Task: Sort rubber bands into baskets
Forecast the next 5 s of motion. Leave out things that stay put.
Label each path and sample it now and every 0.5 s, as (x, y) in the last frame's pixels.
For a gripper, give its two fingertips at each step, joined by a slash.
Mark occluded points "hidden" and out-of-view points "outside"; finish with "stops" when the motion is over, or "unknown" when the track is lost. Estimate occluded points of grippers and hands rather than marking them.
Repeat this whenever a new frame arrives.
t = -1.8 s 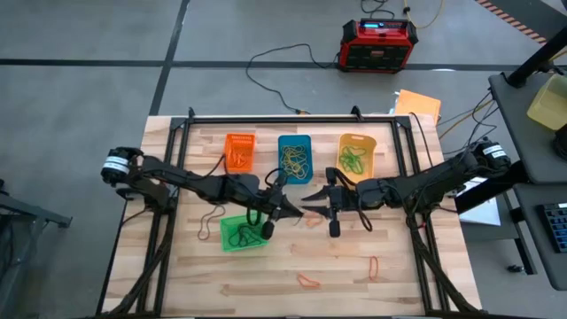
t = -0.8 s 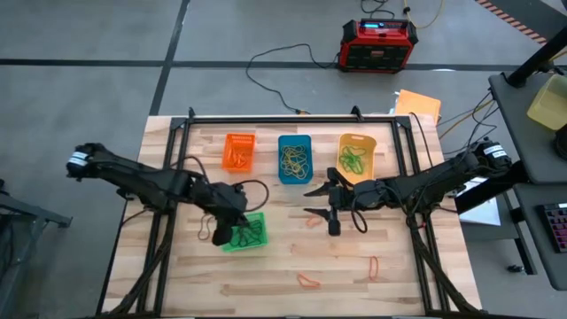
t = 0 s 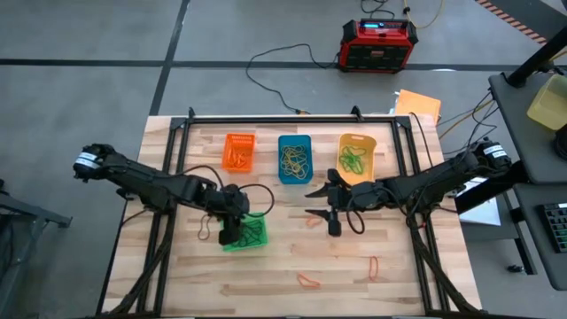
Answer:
orange rubber band: (315, 222) (315, 222) (314, 221) (311, 218) (308, 216) (302, 212) (297, 212) (296, 211) (294, 211) hidden hidden
robot's left gripper: (244, 220)/(245, 225) (247, 203)/(248, 210) (257, 194)/(257, 202) (261, 197)/(261, 205) (264, 199)/(264, 206) (276, 205)/(276, 213) (290, 203)/(290, 212) (294, 211)/(293, 217) (293, 214)/(293, 214) (262, 180)/(262, 180) (239, 154)/(239, 154)
robot's right gripper: (305, 210)/(305, 197) (306, 213)/(307, 202) (317, 221)/(317, 210) (319, 223)/(319, 215) (315, 220)/(315, 219) (304, 215)/(304, 215) (298, 215)/(298, 215) (297, 213)/(297, 213) (297, 211)/(297, 206) (299, 198)/(301, 187) (300, 198)/(302, 188)

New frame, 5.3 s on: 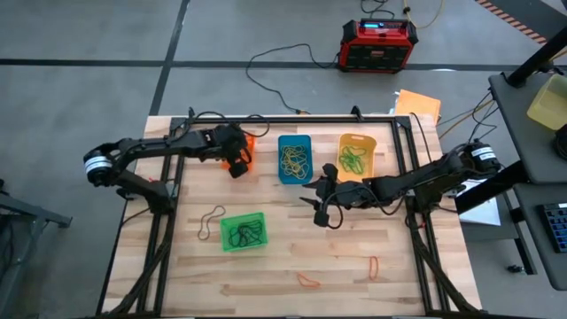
robot's left gripper: (239, 152)/(239, 152) (238, 150)/(241, 154) (244, 153)/(246, 158) (259, 172)/(260, 178) stops
robot's right gripper: (300, 197)/(302, 187) (300, 198)/(303, 187) (310, 206)/(313, 197) (367, 210)/(374, 205) (380, 200)/(383, 198) (378, 197)/(378, 197) (380, 196)/(381, 196) (379, 199)/(379, 199) (353, 218)/(354, 218) (365, 214)/(367, 213) (361, 219)/(370, 213)

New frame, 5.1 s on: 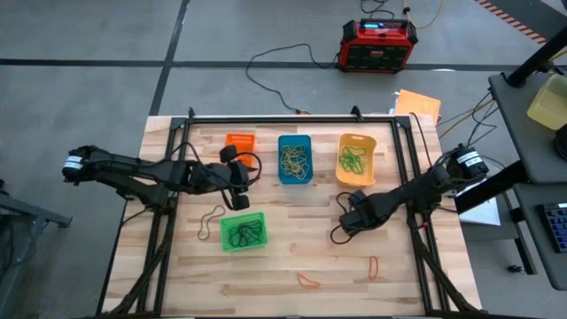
robot's left gripper: (258, 170)/(260, 177) (259, 170)/(260, 176) (259, 170)/(261, 176) (259, 170)/(261, 176) (259, 170)/(261, 176) (229, 196)/(232, 201) (208, 216)/(211, 222) (205, 217)/(209, 227) (206, 213)/(210, 223) (208, 218)/(208, 219) (205, 214)/(205, 214)
robot's right gripper: (361, 221)/(370, 215) (362, 220)/(362, 220) (340, 185)/(340, 185) (349, 149)/(350, 148) (346, 151)/(351, 149) (335, 167)/(340, 163) (332, 168)/(337, 164) stops

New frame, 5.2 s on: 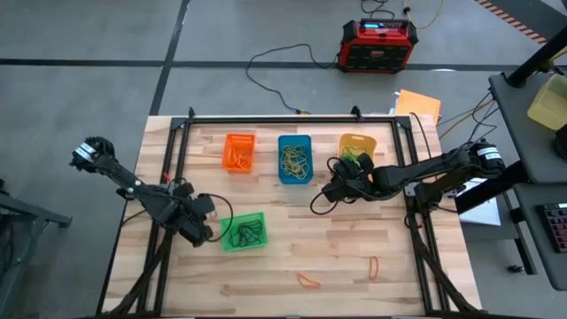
robot's left gripper: (204, 211)/(204, 211) (217, 208)/(217, 208) (228, 210)/(228, 210) (237, 223)/(237, 223) (237, 223)/(237, 223) (241, 223)/(241, 225) (248, 214)/(248, 224) (263, 215)/(261, 226) (258, 213)/(256, 223) (263, 215)/(260, 224) (261, 231)/(256, 240)
robot's right gripper: (331, 172)/(337, 167) (331, 173)/(337, 168) (331, 173)/(337, 169) (331, 174)/(337, 169) (331, 174)/(337, 169) (331, 175)/(337, 170) (321, 207)/(324, 199) (309, 258)/(309, 248) (312, 289)/(313, 275) (314, 291)/(316, 280) (313, 280)/(313, 280)

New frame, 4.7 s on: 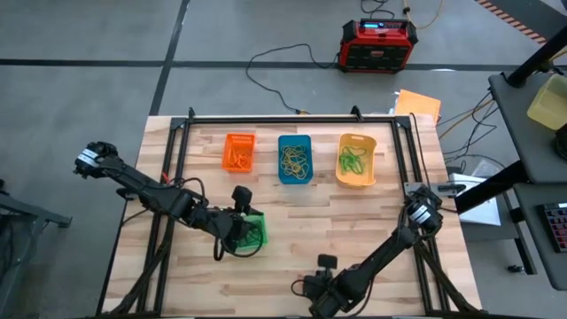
orange rubber band: hidden hidden hidden (285, 231) (282, 227) (281, 225) (279, 223) (269, 215) hidden hidden hidden
robot's left gripper: (263, 215)/(260, 224) (260, 235)/(255, 245) (273, 243)/(269, 253) (282, 217)/(283, 232) (284, 217)/(286, 233) (283, 214)/(285, 225) (283, 220)/(283, 220) (270, 210)/(270, 210) (242, 174)/(242, 174) (237, 150)/(237, 150) (237, 151)/(237, 151)
robot's right gripper: (315, 287)/(315, 282) (312, 272)/(312, 272) (300, 243)/(300, 243) (290, 224)/(290, 224) (287, 217)/(287, 217) (284, 216)/(284, 216) (285, 221)/(284, 218) (286, 214)/(285, 202) (298, 197)/(299, 185) (306, 193)/(307, 181) (310, 185)/(312, 173)

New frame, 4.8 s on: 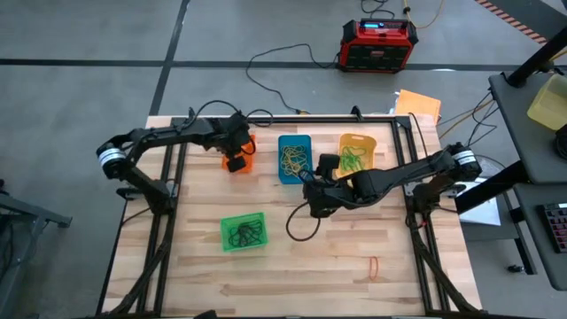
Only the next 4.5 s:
orange rubber band: (373, 268) (373, 268) (373, 268) (373, 268) (373, 268) (373, 268) hidden hidden hidden (335, 233)
robot's left gripper: (237, 150)/(237, 150) (238, 150)/(238, 150) (236, 145)/(237, 149) (237, 142)/(241, 149) (252, 157)/(255, 166) (254, 177)/(256, 187) (255, 192)/(256, 202) (256, 194)/(258, 203) (257, 194)/(258, 203) (266, 198)/(267, 208)
robot's right gripper: (309, 185)/(311, 173) (312, 183)/(314, 172) (312, 183)/(314, 172) (314, 190)/(317, 178) (339, 227)/(343, 216) (363, 252)/(372, 244) (370, 263)/(379, 257) (370, 267)/(379, 262) (375, 265)/(375, 265) (351, 243)/(351, 243)

